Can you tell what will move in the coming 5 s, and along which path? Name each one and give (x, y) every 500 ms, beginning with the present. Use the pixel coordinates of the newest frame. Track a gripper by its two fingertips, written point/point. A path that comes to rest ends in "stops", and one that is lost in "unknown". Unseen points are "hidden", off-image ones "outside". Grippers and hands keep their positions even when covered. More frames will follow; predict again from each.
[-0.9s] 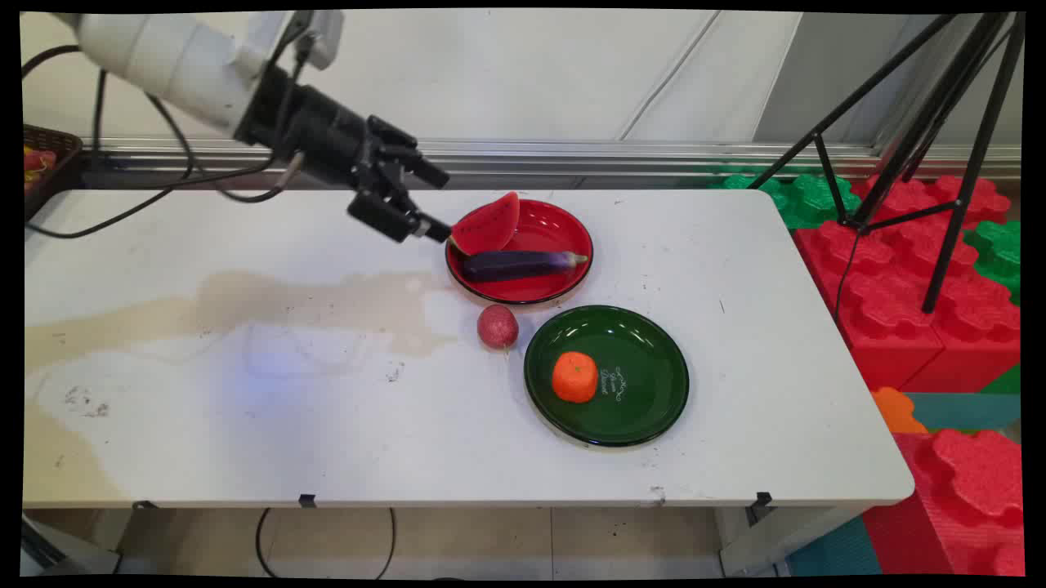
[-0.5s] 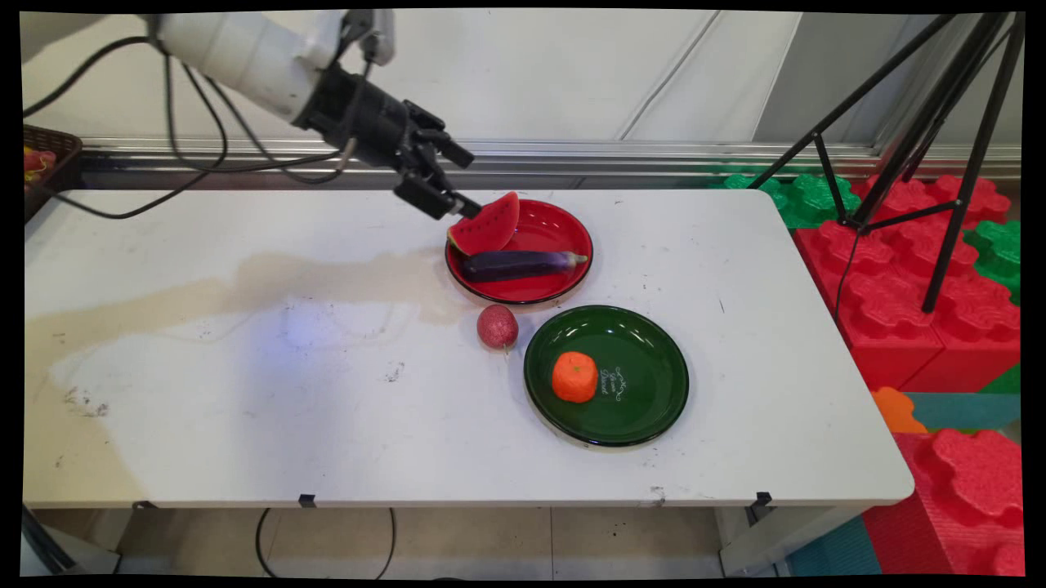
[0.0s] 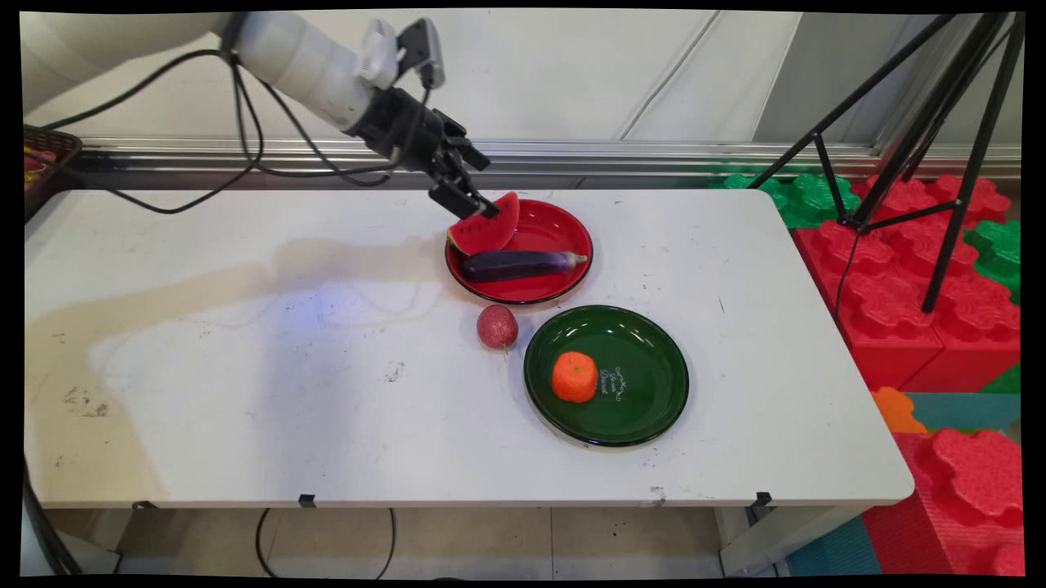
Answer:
purple eggplant: (520, 265) (520, 265) (520, 265) (520, 265) (520, 265) (521, 265) (521, 260) (520, 247) (505, 228) (475, 214) (428, 227)
black robot gripper: (495, 214)/(487, 165) (503, 231)/(498, 183) (503, 252)/(502, 204) (500, 270)/(507, 223) (500, 278)/(510, 232) (507, 274)/(514, 242) (511, 266)/(516, 244) (510, 253)/(515, 234) (494, 233)/(499, 216) (467, 220)/(472, 204) (422, 234)/(428, 216)

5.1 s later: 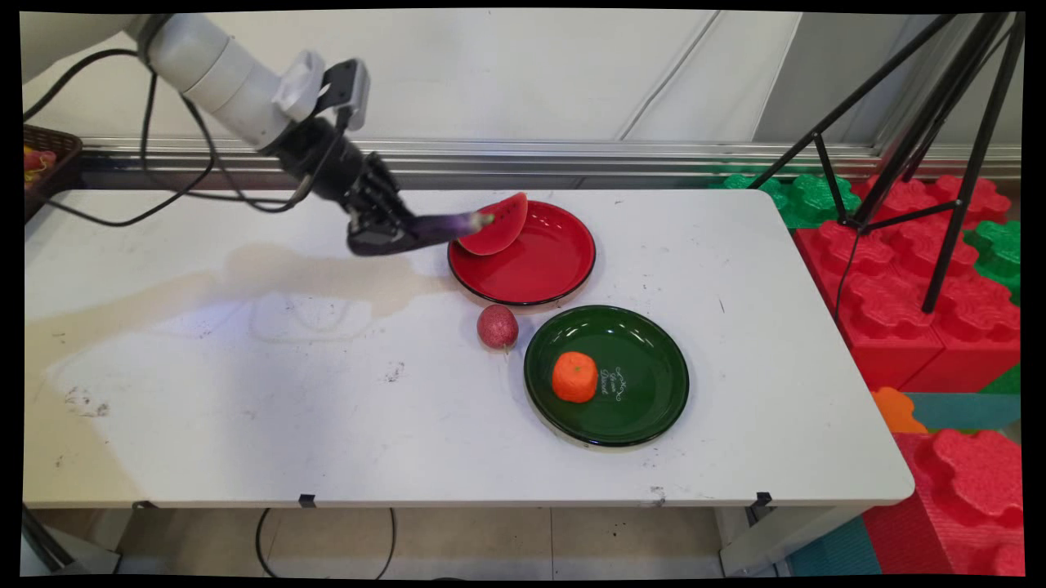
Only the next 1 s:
purple eggplant: (413, 234) (387, 266) (380, 284)
black robot gripper: (407, 240)/(413, 222) (382, 272)/(389, 254) (374, 290)/(381, 273)

